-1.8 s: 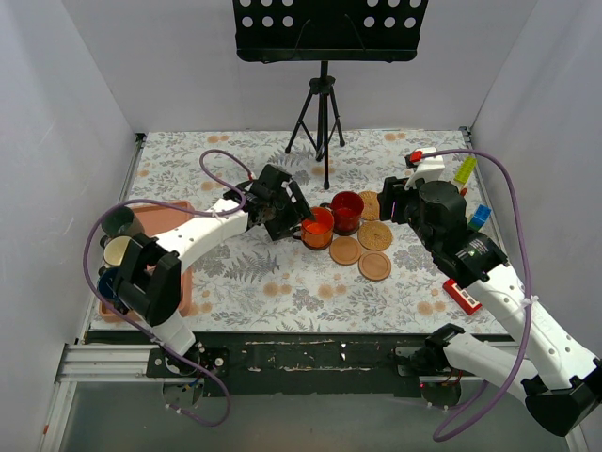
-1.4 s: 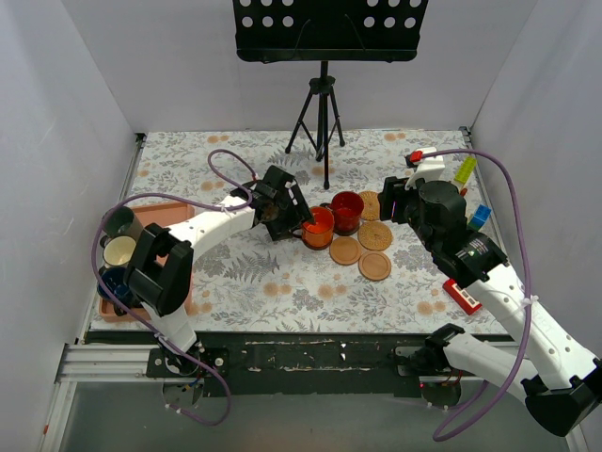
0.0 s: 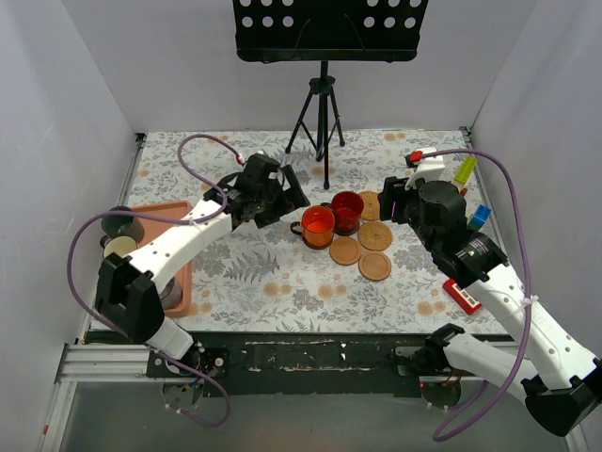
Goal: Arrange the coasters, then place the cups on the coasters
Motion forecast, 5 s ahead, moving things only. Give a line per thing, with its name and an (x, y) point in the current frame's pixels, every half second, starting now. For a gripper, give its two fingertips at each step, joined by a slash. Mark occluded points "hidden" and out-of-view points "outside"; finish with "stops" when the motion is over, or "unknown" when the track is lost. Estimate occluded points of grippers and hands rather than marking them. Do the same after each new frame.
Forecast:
dark green mug: (122, 226) (122, 226) hidden hidden hidden hidden (212, 191) (241, 237) (248, 246) (255, 254) (259, 257)
robot's left gripper: (278, 217)/(307, 202) (175, 206)/(202, 185) (130, 206)/(156, 187) (127, 221)/(147, 206) (141, 220)/(144, 218) (159, 199)/(162, 198) (228, 188)/(232, 188) (258, 245)/(262, 245) (273, 259)/(277, 259) (274, 262)/(280, 264) (265, 247)/(296, 255)
robot's right gripper: (380, 193)/(404, 190) (380, 193)/(405, 190) (372, 186)/(396, 181) (366, 187)/(389, 182) (366, 186)/(388, 181) (367, 186)/(388, 181) (370, 187)/(393, 182) (371, 187)/(392, 183) (369, 192)/(389, 189) (366, 200)/(385, 197) (359, 196)/(379, 192)

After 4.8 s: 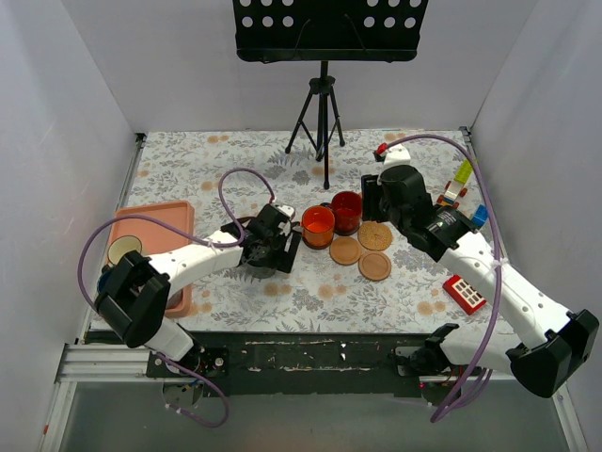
dark green mug: (259, 257) (259, 257) (259, 257) (258, 251) (258, 240) (264, 226) (329, 194) (382, 168) (378, 173) (374, 183) (371, 192)
robot's left gripper: (266, 259)/(290, 267) (255, 229)/(289, 233) (201, 218)/(230, 199) (199, 224)/(231, 207) (199, 225)/(231, 208) (182, 211)/(214, 192) (186, 209)/(218, 190) (191, 218)/(222, 201) (193, 223)/(225, 206) (193, 225)/(225, 209) (193, 228)/(225, 212)
robot's right gripper: (362, 202)/(382, 198) (343, 197)/(363, 192) (269, 231)/(284, 219) (268, 244)/(281, 233) (271, 242)/(272, 242) (275, 207)/(275, 207) (391, 146)/(391, 146) (396, 156)/(396, 156) (391, 158)/(391, 158) (383, 178)/(383, 178) (381, 181)/(381, 181)

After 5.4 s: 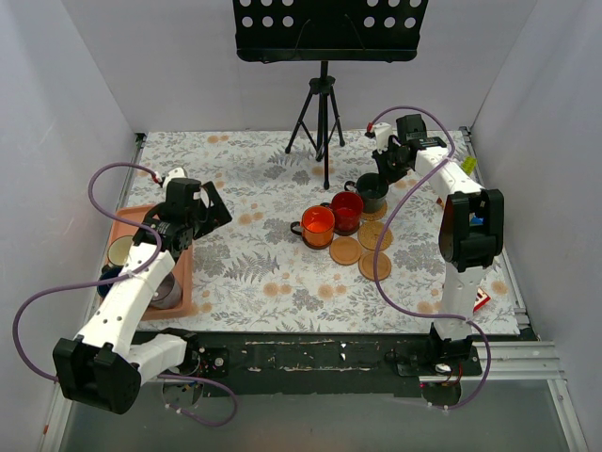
mauve mug: (163, 288) (163, 288) (163, 288) (163, 288) (163, 288) (163, 288) (163, 288) (163, 288) (164, 285) (176, 261) (208, 250)
robot's left gripper: (193, 230)/(225, 214) (193, 232)/(225, 216) (193, 233)/(225, 217) (193, 233)/(225, 217) (193, 233)/(224, 216) (192, 251)/(220, 228) (168, 274)/(192, 244) (151, 274)/(171, 245) (174, 270)/(176, 267) (179, 243)/(181, 241) (219, 236)/(221, 234)
robot's right gripper: (380, 181)/(380, 181) (380, 181)/(380, 181) (380, 182)/(380, 182) (378, 183)/(383, 180) (372, 186)/(389, 175) (378, 168)/(398, 157) (386, 136)/(407, 130) (382, 150)/(399, 146) (380, 157)/(394, 154) (381, 158)/(396, 155) (377, 162)/(391, 158)

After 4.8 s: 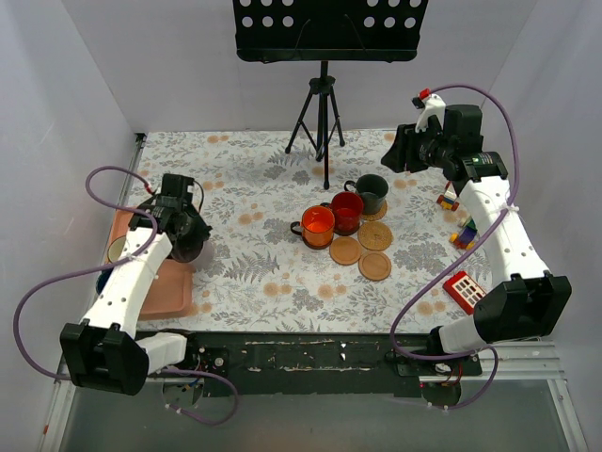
mauve mug: (192, 249) (231, 251) (263, 264) (272, 260) (275, 264) (275, 264) (275, 264) (275, 264) (274, 263) (273, 260) (346, 196)
robot's left gripper: (203, 239)/(205, 237) (244, 241)/(247, 239) (275, 254)/(277, 252) (282, 250)/(284, 249) (279, 260)/(294, 252) (265, 243)/(299, 229) (218, 217)/(248, 198) (214, 224)/(245, 209) (209, 222)/(242, 208) (206, 223)/(239, 208) (203, 222)/(236, 207)
robot's right gripper: (382, 159)/(396, 156) (357, 173)/(370, 168) (330, 219)/(343, 213) (319, 228)/(332, 223) (321, 224)/(335, 219) (324, 222)/(339, 215) (288, 246)/(300, 236) (284, 247)/(296, 237) (286, 256)/(293, 250) (285, 247)/(285, 247) (356, 175)/(356, 175)

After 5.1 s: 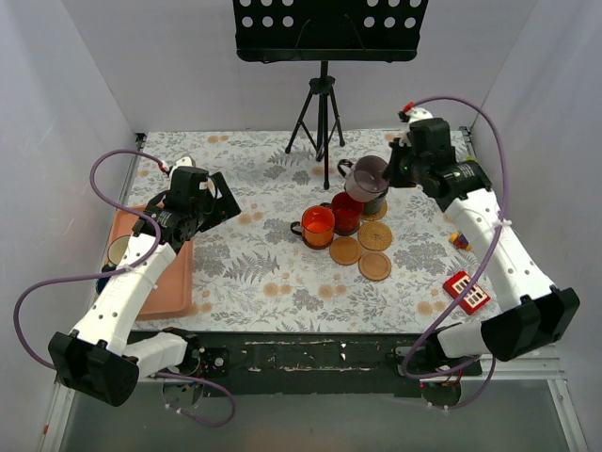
mauve mug: (366, 178) (388, 224) (382, 228) stops
robot's right gripper: (385, 175)/(385, 175) (408, 218)/(408, 218) (398, 216)/(398, 216) (393, 222)/(393, 222) (391, 217)/(391, 217) stops

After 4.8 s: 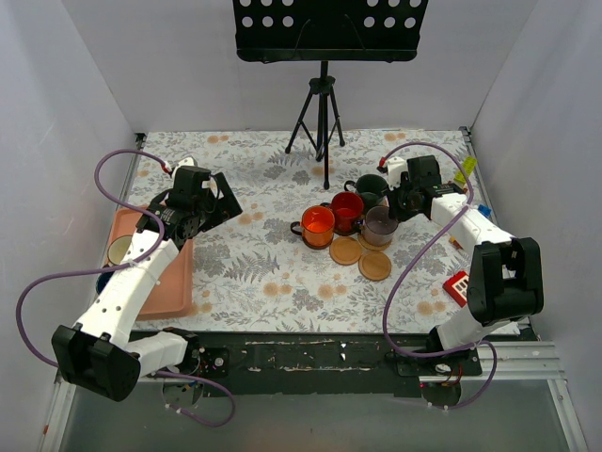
cream mug: (123, 254) (123, 254) (123, 254) hidden (132, 256) (132, 256) (132, 256) (132, 256) (130, 248) (138, 232) (176, 206)
robot's left gripper: (205, 224)/(237, 207) (205, 225)/(237, 209) (205, 225)/(237, 209) (179, 229)/(209, 207) (124, 251)/(140, 217) (99, 258)/(118, 228) (89, 257)/(105, 237) (102, 258)/(116, 243) (110, 258)/(115, 253) (118, 243)/(120, 242) (156, 203)/(158, 201)
robot's right gripper: (392, 214)/(392, 214) (392, 215)/(393, 214) (387, 211)/(397, 206) (392, 186)/(409, 179) (396, 161)/(411, 156) (391, 181)/(404, 179) (391, 183)/(404, 181) (393, 183)/(405, 181) (395, 189)/(408, 186) (397, 186)/(410, 183) (392, 165)/(403, 162)

